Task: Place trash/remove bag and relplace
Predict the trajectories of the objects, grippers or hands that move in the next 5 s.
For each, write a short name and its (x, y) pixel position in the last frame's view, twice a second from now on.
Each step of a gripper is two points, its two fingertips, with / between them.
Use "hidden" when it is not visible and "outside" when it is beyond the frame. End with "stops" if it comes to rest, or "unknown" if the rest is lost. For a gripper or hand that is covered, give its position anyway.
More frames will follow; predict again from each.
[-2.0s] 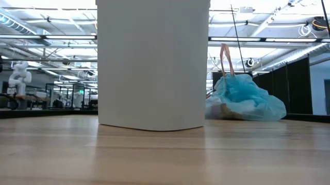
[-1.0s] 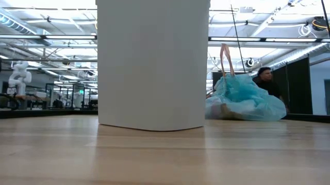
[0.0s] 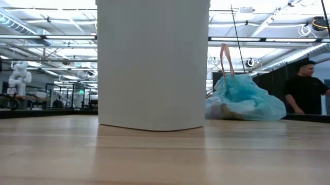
robot's left gripper: (139, 3)/(139, 3) outside outside outside outside outside outside outside (88, 4)/(88, 4) (90, 12)/(90, 12) (90, 9)/(90, 9)
robot's right gripper: outside outside outside (155, 1)/(155, 1) (155, 3)/(155, 3) (157, 22)/(157, 22) (157, 21)/(157, 21) (157, 22)/(157, 22) (159, 23)/(159, 23) (161, 29)/(161, 29) (160, 28)/(164, 31)

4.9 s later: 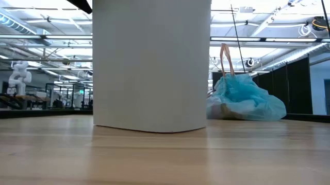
white trash bin: (151, 63) (154, 63) (157, 64) (165, 64) (184, 64) (228, 65) (254, 66) (257, 66) (260, 67) stops
empty teal bin liner: hidden hidden hidden hidden hidden hidden (157, 8) (168, 5) (177, 3) hidden hidden
robot's left gripper: (90, 12)/(90, 12) outside outside (136, 10)/(136, 10) (137, 10)/(137, 10) (136, 13)/(136, 13) outside outside outside outside outside
robot's right gripper: (161, 29)/(164, 31) (158, 24)/(162, 28) (158, 24)/(161, 27) (157, 23)/(162, 27) (158, 17)/(164, 22) (160, 4)/(165, 9) outside outside outside outside outside

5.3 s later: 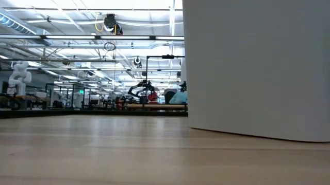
white trash bin: (261, 67) (261, 67) (261, 67) (261, 67) (262, 67) (262, 67) (241, 64) (219, 62) (210, 61) (210, 61) (207, 61)
empty teal bin liner: hidden hidden hidden hidden hidden hidden hidden (180, 8) (180, 8) (180, 7) (197, 6)

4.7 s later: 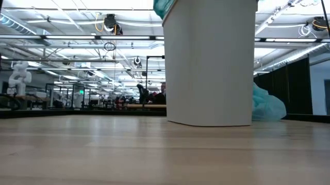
white trash bin: (210, 61) (205, 61) (204, 61) (204, 61) (204, 61) (204, 61) (204, 61) (202, 61) (197, 60) (194, 60) (194, 60)
empty teal bin liner: (180, 6) (207, 5) (207, 6) (207, 6) (206, 6) (203, 6) (197, 7) (195, 9) (192, 9) (190, 9) (190, 11)
robot's left gripper: outside outside outside (192, 3)/(192, 3) outside outside (161, 14)/(161, 14) (155, 39)/(155, 39) (149, 30)/(149, 30) (144, 11)/(144, 11) (150, 35)/(150, 35)
robot's right gripper: outside (254, 1)/(254, 1) outside outside (230, 14)/(230, 14) (218, 21)/(218, 21) (214, 30)/(214, 30) (215, 45)/(215, 45) (211, 46)/(211, 46) (205, 41)/(205, 41) (205, 41)/(205, 41)

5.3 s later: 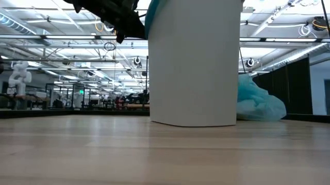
empty teal bin liner: (190, 11) (192, 11) (195, 11) (196, 12) (196, 13) stops
robot's left gripper: (150, 36)/(150, 36) (151, 35)/(151, 35) (151, 35)/(151, 35) (151, 35)/(151, 35) (143, 25)/(143, 25) outside outside (166, 15)/(166, 15) (163, 22)/(163, 22) (159, 16)/(159, 16) (157, 4)/(157, 4)
robot's right gripper: (207, 42)/(207, 42) (220, 17)/(220, 17) outside (246, 17)/(246, 17) (242, 23)/(242, 23) (241, 23)/(241, 23) (241, 23)/(241, 23) (242, 32)/(242, 32) (249, 37)/(249, 37) outside outside

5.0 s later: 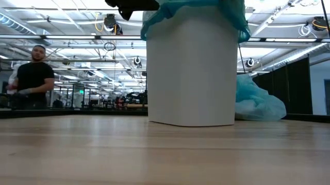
white trash bin: (192, 60) (192, 60) (192, 60) (192, 60) (192, 60) (192, 60) (192, 60) (192, 60) (190, 60) (184, 60) (169, 60)
empty teal bin liner: (195, 15) (195, 15) (195, 15) (195, 17) (195, 17) (195, 17) (195, 17) (195, 17) (192, 17) (185, 16) (166, 15)
robot's left gripper: (157, 4)/(157, 4) (157, 2)/(157, 2) outside (160, 29)/(160, 29) (153, 15)/(153, 15) (119, 47)/(119, 47) (139, 28)/(139, 28) (142, 39)/(142, 39) (149, 57)/(149, 57) (141, 55)/(141, 55) (125, 43)/(125, 43)
robot's right gripper: outside (214, 24)/(214, 24) outside (215, 22)/(215, 22) outside (259, 2)/(259, 2) (253, 18)/(253, 18) (245, 23)/(245, 23) (241, 41)/(241, 41) (226, 51)/(226, 51) (227, 46)/(227, 46)

